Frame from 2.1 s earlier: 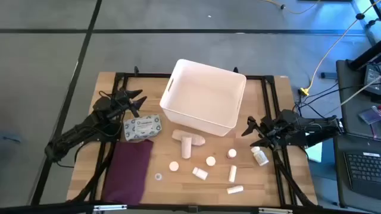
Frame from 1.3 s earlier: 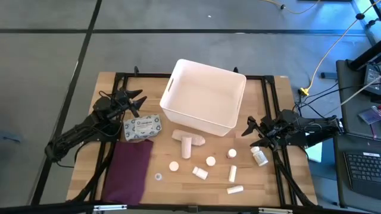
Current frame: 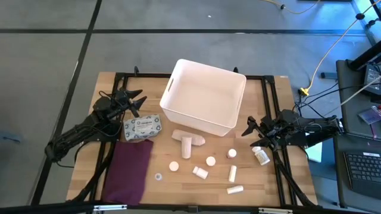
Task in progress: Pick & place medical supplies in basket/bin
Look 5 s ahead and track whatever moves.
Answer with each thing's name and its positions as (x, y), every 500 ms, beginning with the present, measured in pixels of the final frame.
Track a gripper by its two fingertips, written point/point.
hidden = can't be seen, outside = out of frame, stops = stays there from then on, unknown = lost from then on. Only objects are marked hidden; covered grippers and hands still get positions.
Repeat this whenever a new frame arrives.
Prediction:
robot's left gripper: (143, 91)/(147, 97) (143, 91)/(147, 97) (143, 91)/(147, 97) (143, 91)/(147, 97) (143, 90)/(147, 96) (143, 90)/(146, 96) (146, 95)/(149, 105) (147, 97)/(149, 108) (142, 94)/(142, 107) (147, 96)/(148, 111) (147, 102)/(148, 116)

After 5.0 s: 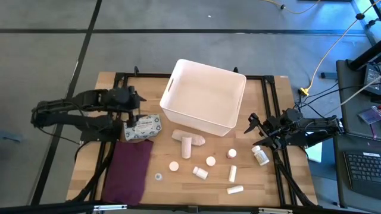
patterned wipes pack: (142, 127) (142, 127) (142, 127) (142, 127) (142, 127) (142, 126) (142, 125) (142, 124) (142, 123) (146, 112) (162, 97)
robot's left gripper: (147, 102)/(148, 116) (147, 113)/(147, 126) (147, 121)/(147, 134) (145, 122)/(145, 134) (149, 119)/(150, 131) (146, 122)/(146, 131) (144, 125)/(145, 130) (145, 129)/(145, 129) (144, 126)/(144, 126) (139, 115)/(139, 115) (160, 93)/(160, 93)

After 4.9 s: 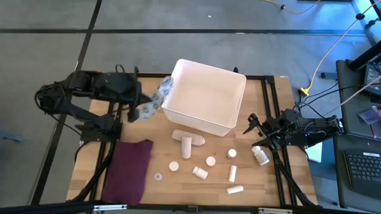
patterned wipes pack: (155, 99) (188, 92) (188, 96) (183, 100) (185, 102) (190, 104) (189, 105) (187, 106) (185, 108) (182, 105) (178, 100)
white plastic bin: (203, 97) (203, 97) (203, 97) (196, 95) (196, 95) (196, 95) (196, 96) (196, 97) stops
robot's left gripper: (153, 98)/(153, 98) (183, 93)/(183, 94) (190, 96)/(190, 96) (186, 95)/(186, 95) (186, 94)/(187, 95) (195, 93)/(195, 95) (202, 98)/(202, 98) (202, 114)/(202, 114) (199, 119)/(199, 119) (195, 113)/(195, 113) (189, 96)/(189, 96)

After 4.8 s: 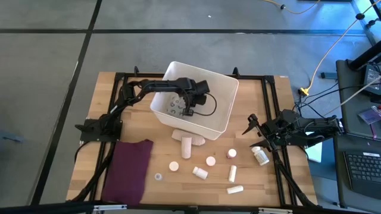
patterned wipes pack: (179, 102) (176, 96) stops
robot's left gripper: (193, 103)/(193, 103) (189, 94)/(189, 94) (196, 79)/(196, 79) (169, 85)/(169, 85) (149, 92)/(149, 92) (148, 105)/(148, 111) (146, 105)/(148, 111) (146, 101)/(147, 103) (150, 100)/(150, 100) stops
robot's right gripper: (250, 146)/(242, 135) (250, 146)/(242, 135) (250, 146)/(242, 135) (250, 146)/(242, 136) (250, 146)/(242, 135) (250, 146)/(242, 136) (250, 146)/(242, 136) (249, 139)/(242, 128) (240, 139)/(235, 128) (237, 145)/(230, 133) (215, 150)/(211, 138)

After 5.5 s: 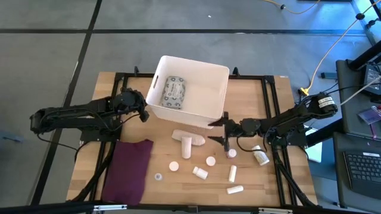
robot's left gripper: (151, 101)/(151, 102) (155, 99)/(155, 99) (155, 100)/(155, 100) (150, 96)/(151, 97) (144, 94)/(145, 95) (144, 94)/(145, 95) (144, 94)/(145, 95) (144, 95)/(145, 96) (145, 96)/(145, 96) (147, 97)/(147, 98) (148, 98)/(149, 98)
robot's right gripper: (207, 137)/(208, 125) (207, 124)/(210, 114) (208, 126)/(211, 115) (216, 136)/(219, 124) (243, 149)/(254, 145) (245, 156)/(256, 151) (253, 158)/(264, 154) (249, 152)/(260, 147) (253, 152)/(264, 147) (252, 152)/(262, 147) (251, 153)/(261, 148)

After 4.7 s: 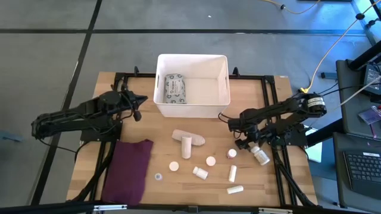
large pill bottle with white cap: (261, 155) (262, 155) (256, 154) (238, 148) (224, 141) hidden hidden hidden hidden hidden hidden
small pink bottle with white cap: (232, 154) (232, 154) (232, 154) (225, 159) (215, 168) stops
robot's right gripper: (250, 152)/(260, 148) (252, 153)/(260, 148) (248, 152)/(254, 148) (228, 149)/(232, 144) (203, 133)/(205, 125) (182, 100)/(184, 90) (182, 80)/(185, 73) (184, 78)/(189, 73) (187, 81)/(192, 76) (191, 82)/(197, 79) (191, 83)/(197, 79)

